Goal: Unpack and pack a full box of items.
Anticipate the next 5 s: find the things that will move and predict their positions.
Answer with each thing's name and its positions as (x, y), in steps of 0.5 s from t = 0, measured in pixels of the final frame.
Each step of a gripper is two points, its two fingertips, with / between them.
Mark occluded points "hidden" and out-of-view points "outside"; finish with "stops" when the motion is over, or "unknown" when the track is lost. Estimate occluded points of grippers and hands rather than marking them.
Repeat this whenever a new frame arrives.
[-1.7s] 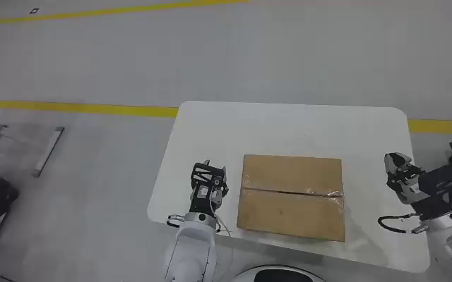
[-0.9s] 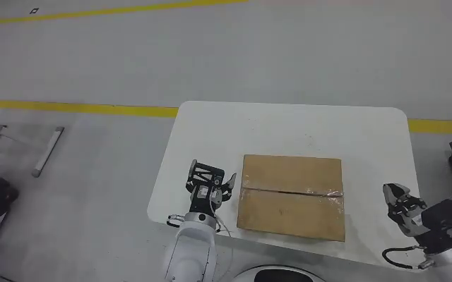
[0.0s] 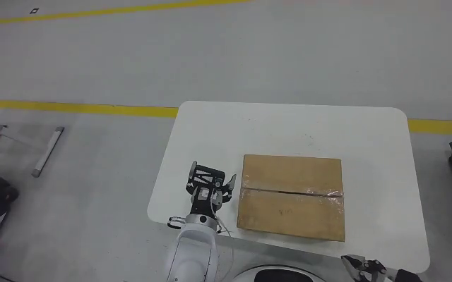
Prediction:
brown cardboard box: (292, 197) (291, 190) (291, 184) (291, 178) (291, 178) (284, 180) (275, 183) stops
clear packing tape strip: (292, 192) (291, 186) (291, 180) (290, 173) (289, 174) (284, 177) (277, 179) stops
left gripper: (195, 161)/(235, 174) (195, 161)/(235, 174) (195, 161)/(235, 174) (195, 161)/(235, 174) (195, 161)/(235, 174) (195, 161)/(235, 174) (202, 159)/(243, 174) (228, 157)/(267, 176) (266, 160)/(301, 182) (285, 164)/(315, 187) (300, 168)/(325, 191)
right gripper: (341, 257)/(346, 255) (343, 237)/(348, 236) (346, 218)/(350, 217) (348, 199)/(352, 197) (347, 199)/(350, 197) (336, 206)/(340, 204) (356, 205)/(359, 203) (413, 193)/(417, 191) (428, 197)/(432, 194) (431, 199)/(435, 197) (431, 201)/(435, 199)

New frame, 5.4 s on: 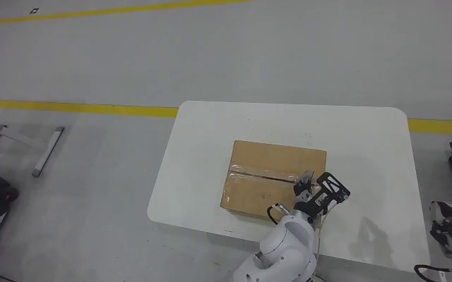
clear packing tape strip: (277, 179) (274, 177) (271, 176) (264, 175) (247, 173) (214, 171) (188, 171) (175, 171) (182, 173) (191, 173) (191, 173)
left gripper: (311, 171)/(332, 195) (313, 175)/(326, 189) (315, 178)/(320, 183) (303, 171)/(306, 173) (264, 158)/(268, 160) (196, 144)/(200, 146) (152, 139)/(159, 141) (134, 141)/(148, 146) (127, 145)/(167, 157) (190, 154)/(224, 172) (264, 167)/(282, 189)
right gripper: (431, 203)/(435, 201) (429, 203)/(433, 201) (428, 203)/(432, 201) (421, 202)/(425, 200) (405, 199)/(409, 197) (386, 195)/(389, 193) (383, 196)/(386, 194) (385, 197)/(389, 194) (387, 198)/(391, 196) (393, 200)/(397, 197) (401, 200)/(405, 198)

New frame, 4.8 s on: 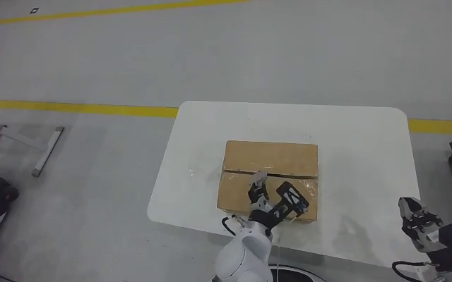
brown cardboard box: (269, 180) (269, 180) (269, 180) (269, 180) (271, 182) (281, 191) (292, 194) (295, 185) stops
clear packing tape strip: (191, 173) (191, 173) (191, 173) (191, 173) (193, 173) (199, 174) (206, 176) stops
left gripper: (263, 171)/(286, 192) (265, 161)/(277, 184) (266, 151)/(268, 176) (273, 154)/(274, 172) (282, 159)/(281, 170) (297, 168)/(296, 174) (312, 150)/(310, 163) (317, 114)/(314, 140) (323, 106)/(319, 134) (295, 123)/(311, 157) (258, 160)/(289, 183)
right gripper: (399, 200)/(403, 197) (403, 202)/(407, 200) (408, 204)/(411, 202) (409, 203)/(413, 201) (411, 203)/(415, 201) (415, 206)/(420, 203) (421, 207)/(426, 205) (427, 206)/(431, 204) (426, 202)/(430, 200) (417, 192)/(422, 190) (373, 162)/(377, 160)

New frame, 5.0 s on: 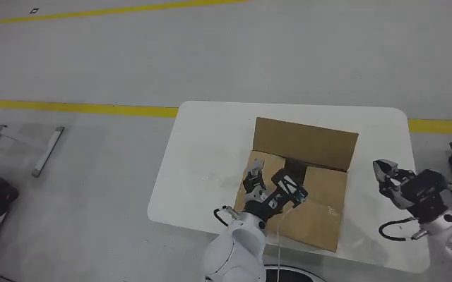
brown cardboard box: (295, 185) (294, 187) (295, 185) (295, 184) (295, 184) (295, 183) (295, 176) (296, 169) stops
left gripper: (258, 160)/(289, 183) (252, 165)/(282, 189) (253, 168)/(282, 192) (261, 179)/(280, 202) (269, 190)/(279, 212) (277, 202)/(278, 222) (272, 186)/(284, 207) (266, 170)/(290, 191) (257, 159)/(288, 181) (246, 152)/(279, 174) (234, 145)/(270, 167)
right gripper: (373, 162)/(377, 160) (337, 153)/(340, 150) (376, 152)/(380, 150) (383, 165)/(387, 163) (390, 178)/(395, 176) (398, 191)/(402, 190) (387, 196)/(401, 187) (376, 202)/(401, 185) (363, 200)/(389, 179) (348, 193)/(369, 170) (334, 186)/(349, 161)

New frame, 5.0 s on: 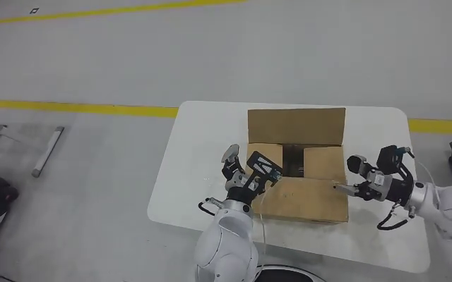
brown cardboard box: (297, 166) (297, 166) (297, 167) (297, 168) (297, 169) (297, 170) (296, 175) (296, 180) (296, 185) stops
left gripper: (234, 145)/(270, 167) (234, 145)/(270, 167) (234, 145)/(270, 167) (237, 148)/(271, 171) (245, 157)/(273, 181) (252, 166)/(276, 191) (251, 166)/(275, 191) (248, 164)/(272, 189) (245, 161)/(270, 186) (245, 161)/(270, 186) (261, 155)/(281, 180)
right gripper: (334, 186)/(349, 161) (330, 184)/(339, 168) (329, 188)/(333, 175) (335, 198)/(338, 180) (347, 207)/(349, 180) (360, 216)/(359, 180) (348, 221)/(348, 192) (331, 225)/(332, 208) (313, 229)/(315, 224) (368, 181)/(371, 176) (353, 188)/(356, 183)

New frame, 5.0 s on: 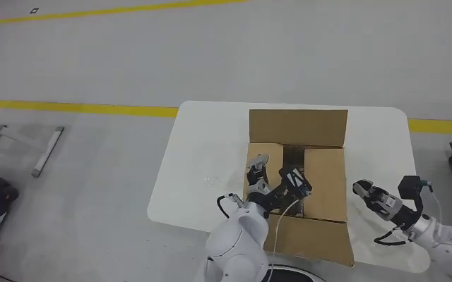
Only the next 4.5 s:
brown cardboard box: (296, 185) (296, 185) (296, 185) (296, 185) (295, 185) (295, 185) (308, 185) stops
left gripper: (261, 155)/(281, 180) (275, 156)/(291, 180) (274, 157)/(289, 179) (268, 160)/(281, 179) (263, 164)/(274, 179) (262, 168)/(267, 175) (264, 173)/(270, 178) (254, 173)/(261, 179) (234, 167)/(246, 179) (214, 162)/(231, 178)
right gripper: (353, 188)/(356, 183) (358, 189)/(361, 184) (359, 190)/(362, 185) (357, 190)/(360, 186) (355, 191)/(358, 186) (355, 189)/(358, 184) (360, 183)/(363, 179) (365, 180)/(368, 174) (370, 177)/(373, 171) (375, 174)/(378, 168)

